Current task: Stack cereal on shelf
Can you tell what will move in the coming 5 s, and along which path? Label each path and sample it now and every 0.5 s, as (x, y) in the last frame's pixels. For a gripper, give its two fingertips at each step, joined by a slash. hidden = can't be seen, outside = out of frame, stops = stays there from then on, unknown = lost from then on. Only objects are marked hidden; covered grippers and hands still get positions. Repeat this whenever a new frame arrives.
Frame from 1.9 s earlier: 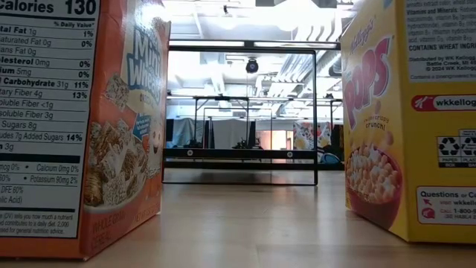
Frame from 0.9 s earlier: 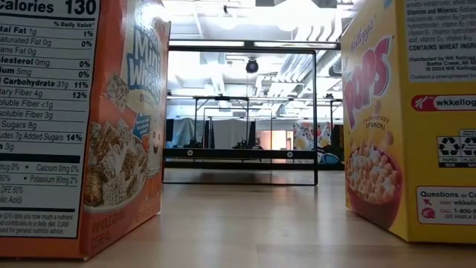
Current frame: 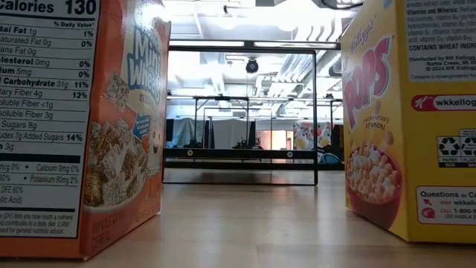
yellow cereal box: hidden hidden hidden hidden hidden hidden hidden (351, 123) (329, 122) (302, 121) (275, 120)
black robot gripper: outside outside outside (372, 86)/(409, 86) (376, 78)/(413, 78) (374, 103)/(409, 103) (364, 119)/(388, 119) (352, 105)/(374, 107) (326, 105)/(348, 105) (297, 108)/(318, 106) (268, 112)/(289, 106)

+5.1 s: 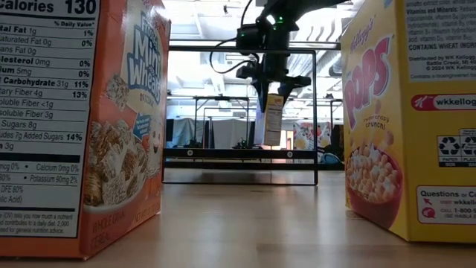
black robot gripper: (263, 112)/(283, 106) (260, 116)/(281, 112) (258, 121)/(279, 118) (251, 96)/(271, 98) (256, 69)/(270, 71) (277, 41)/(283, 41) (286, 28)/(292, 29) outside outside outside outside

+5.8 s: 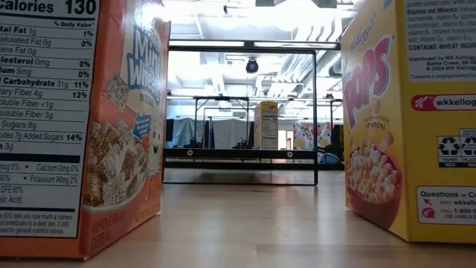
black robot gripper: outside outside outside (357, 86)/(385, 89) (311, 91)/(336, 93) (272, 97)/(295, 98) (270, 97)/(292, 102) (268, 91)/(289, 97) (278, 77)/(295, 85) (304, 105)/(308, 106) (293, 135)/(297, 137)

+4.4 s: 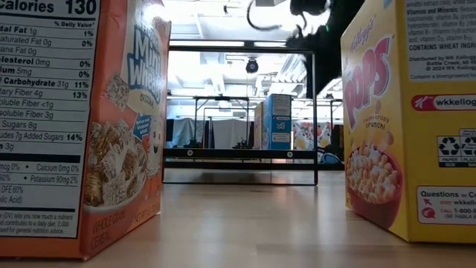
black robot gripper: (306, 98)/(311, 98) (295, 134)/(298, 136) (287, 141)/(290, 142) (288, 129)/(291, 131) (281, 119)/(284, 122) (277, 114)/(280, 117) (276, 114)/(279, 117) (271, 112)/(275, 115) (285, 103)/(289, 106) (332, 106)/(339, 107) (350, 132)/(373, 133)

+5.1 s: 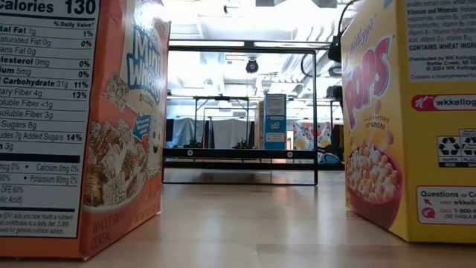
orange cereal box: hidden hidden (353, 142) (322, 94) (297, 89) (284, 106) (283, 112) (281, 119) stops
black robot gripper: (353, 138)/(379, 138) (348, 147)/(376, 147) (345, 134)/(367, 136) (314, 82)/(343, 80) (288, 75)/(318, 72) (274, 94)/(301, 91) (271, 99)/(299, 97) (266, 96)/(295, 99) (269, 64)/(286, 68) (287, 53)/(292, 55) (304, 48)/(308, 51)

